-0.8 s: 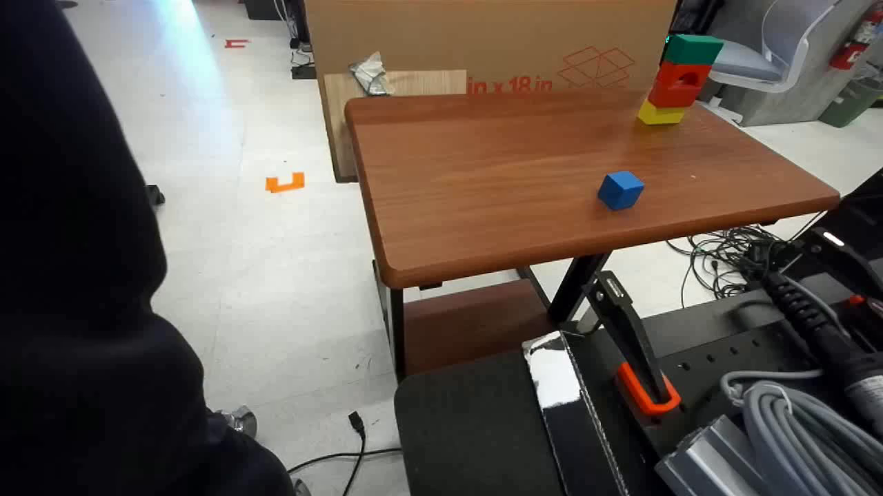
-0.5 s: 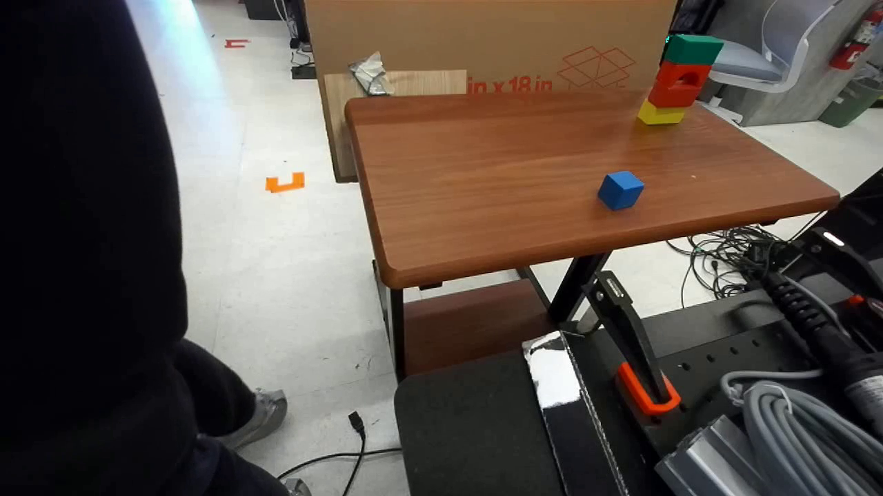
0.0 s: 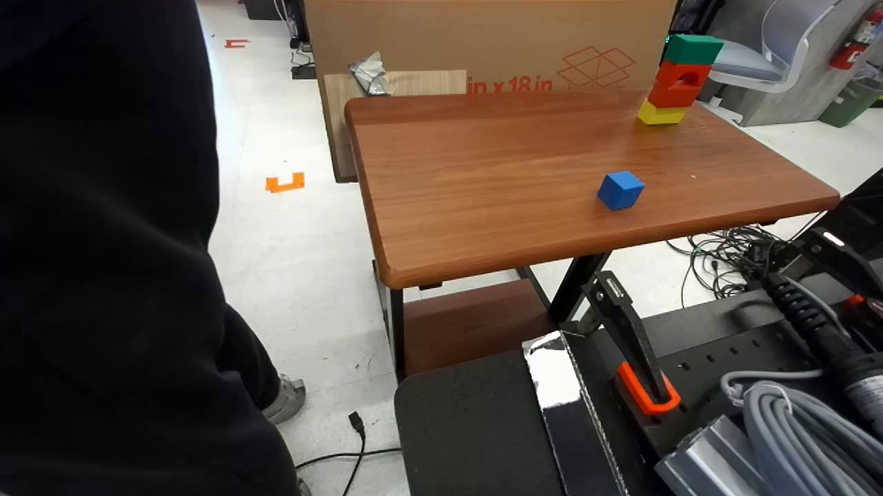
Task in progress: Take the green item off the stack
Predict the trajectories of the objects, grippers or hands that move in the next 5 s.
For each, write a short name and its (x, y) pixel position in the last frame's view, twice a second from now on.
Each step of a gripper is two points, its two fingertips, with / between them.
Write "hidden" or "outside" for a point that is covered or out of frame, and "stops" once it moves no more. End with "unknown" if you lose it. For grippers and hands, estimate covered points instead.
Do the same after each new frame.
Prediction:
green rectangular block: (693, 50) (693, 50) (693, 50) (693, 50) (693, 50) (693, 49) (694, 43) (672, 39) (640, 50) (611, 85) (589, 134)
gripper: outside outside outside outside/(709, 7) (728, 37)/(679, 44) (705, 55)/(670, 61) (705, 51)/(671, 55) (689, 44)/(655, 48) (648, 56)/(614, 61) (622, 93)/(588, 100) (599, 140)/(565, 148)

